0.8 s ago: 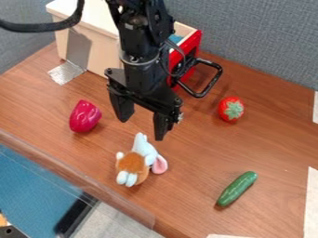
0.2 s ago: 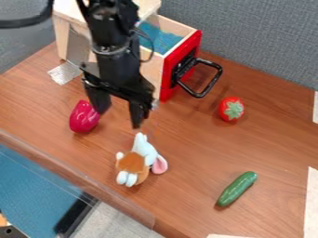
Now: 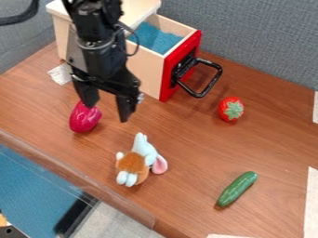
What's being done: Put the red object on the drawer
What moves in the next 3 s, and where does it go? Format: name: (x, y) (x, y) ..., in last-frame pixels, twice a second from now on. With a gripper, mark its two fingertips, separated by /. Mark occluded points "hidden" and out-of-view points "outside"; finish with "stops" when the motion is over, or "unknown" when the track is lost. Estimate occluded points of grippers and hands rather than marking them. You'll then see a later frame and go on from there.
magenta toy vegetable: (85, 116) (84, 114) (85, 114) (87, 115) (121, 80) (156, 38) (156, 27)
robot gripper: (89, 107)/(124, 121) (76, 109)/(108, 122) (70, 113)/(99, 125) (73, 117)/(99, 129) (106, 85)/(134, 95) (139, 43)/(169, 52) (140, 34)/(168, 41)

